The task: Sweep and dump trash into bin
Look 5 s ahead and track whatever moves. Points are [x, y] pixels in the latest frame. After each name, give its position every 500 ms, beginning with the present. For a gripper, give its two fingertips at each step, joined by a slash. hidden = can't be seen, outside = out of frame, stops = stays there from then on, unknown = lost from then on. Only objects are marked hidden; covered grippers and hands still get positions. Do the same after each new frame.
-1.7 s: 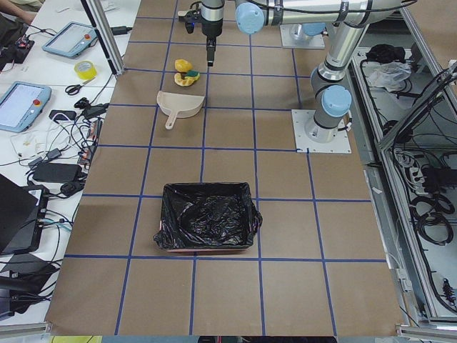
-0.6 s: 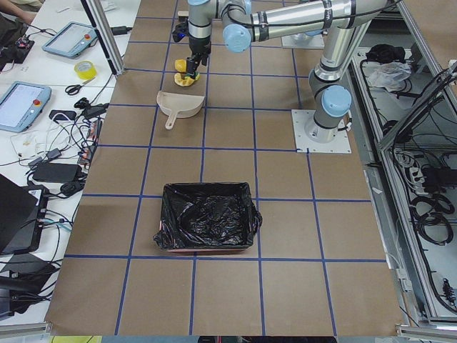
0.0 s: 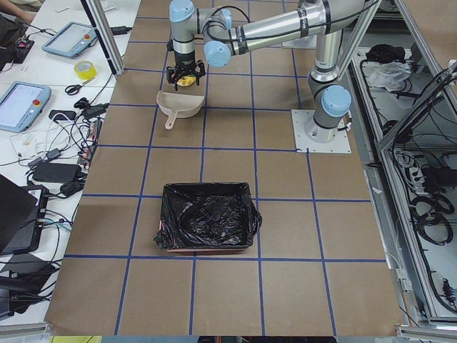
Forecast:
beige hand brush with black bristles: [196, 15] [196, 15] [196, 15] [197, 16] [197, 17] [196, 17] [195, 15] [193, 17] [193, 32] [193, 46] hidden
robot's left gripper: [177, 90]/[197, 85] [168, 111]/[189, 108] [159, 117]/[179, 118] [161, 116]/[180, 118] [164, 118]/[182, 120] [165, 121]/[182, 122] [169, 123]/[180, 124] [170, 123]/[177, 124] [170, 123]/[177, 123] [171, 121]/[178, 121] [172, 120]/[179, 119]
robot's right gripper: outside [204, 3]/outside [210, 12]/[207, 4] [213, 15]/[210, 7] [214, 15]/[213, 11] [215, 14]/[214, 11] [213, 10]/[213, 7] [211, 16]/[211, 13] [210, 33]/[210, 30] [212, 47]/[213, 44] [214, 54]/[215, 50]

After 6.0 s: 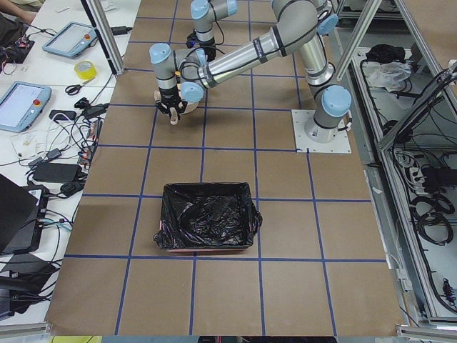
beige dustpan: [177, 102] [177, 102] [177, 102] [177, 102] [177, 102] [177, 102] [178, 101] [180, 100] [181, 98] [196, 112] [215, 137]
yellow and green sponge: hidden hidden hidden hidden hidden hidden hidden hidden [195, 92] [208, 103] [225, 125]
robot's left gripper: [172, 119]/[179, 119] [172, 119]/[179, 119] [172, 119]/[179, 119] [172, 119]/[179, 119] [172, 119]/[179, 119] [172, 119]/[179, 118] [172, 118]/[179, 118] [171, 115]/[178, 115] [174, 116]/[181, 116] [181, 126]/[189, 127] [204, 169]/[213, 171]
robot's right gripper: [212, 71]/[213, 68] [210, 83]/[211, 80] [209, 90]/[211, 87] [207, 95]/[209, 93] [209, 94]/[211, 91] [210, 85]/[211, 82] [205, 63]/[206, 60] [200, 35]/[201, 32] [203, 14]/[203, 12] [206, 6]/[207, 3] [204, 3]/[205, 1]

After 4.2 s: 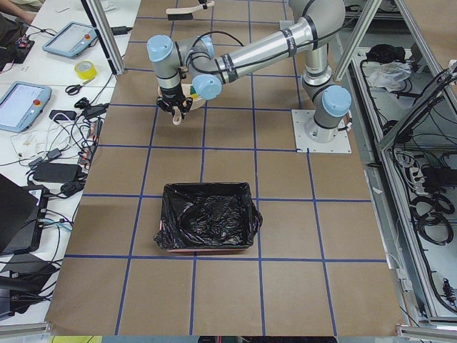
beige dustpan: [182, 98] [205, 120] [216, 150] [220, 184] [223, 216] [220, 223] [215, 228] [207, 228] [201, 227] [207, 224] [209, 223]
beige hand brush with black bristles: [186, 12] [185, 7] [186, 6] [188, 8] [190, 11] [191, 12] [192, 13] [193, 14] [195, 15] stops
yellow-orange oval toy food: hidden hidden hidden hidden hidden hidden [205, 200] [203, 201] [202, 202] [213, 198] [220, 197]
toy croissant: hidden [211, 130] [210, 151] [210, 186] [210, 219] [207, 227] [202, 230] [194, 227] [190, 223] [205, 213] [213, 208]
yellow and green sponge: [195, 92] [216, 110] [226, 138] [229, 174] [231, 207] [230, 218] [226, 225] [219, 227] [215, 227] [227, 220] [232, 216]
robot's left gripper: [175, 118]/[183, 118] [189, 138]/[197, 139] [208, 185]/[217, 187] [194, 216]/[203, 220] [187, 242]/[196, 247] [181, 249]/[190, 255] [173, 248]/[180, 255] [160, 235]/[165, 243] [156, 234]/[161, 242] [165, 223]/[170, 231] [172, 218]/[177, 226]

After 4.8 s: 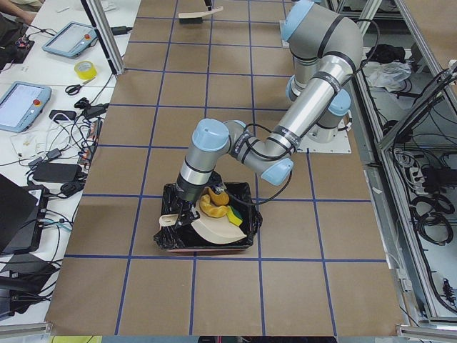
beige dustpan: [211, 223] [208, 223] [206, 222] [204, 219] [200, 198] [194, 168] [189, 138] [187, 115] [185, 103] [182, 104] [180, 106]
robot's left gripper: [172, 220]/[176, 227] [171, 218]/[176, 225] [166, 216]/[171, 224] [165, 210]/[171, 218] [162, 198]/[168, 206] [151, 157]/[155, 164] [153, 130]/[159, 137] [160, 120]/[168, 124] [163, 115]/[171, 117] [167, 123]/[174, 123] [169, 122]/[176, 123]
robot's right gripper: [210, 11]/[210, 6] outside outside outside outside outside stops

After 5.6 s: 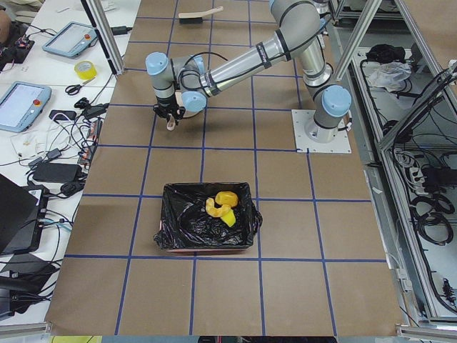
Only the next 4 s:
robot's left gripper: [170, 123]/[177, 124] [170, 123]/[177, 124] [164, 118]/[178, 118] [163, 95]/[183, 92] [174, 71]/[194, 65] [194, 60]/[208, 49] [211, 58]/[217, 44] [208, 53]/[212, 39] [207, 52]/[211, 38]

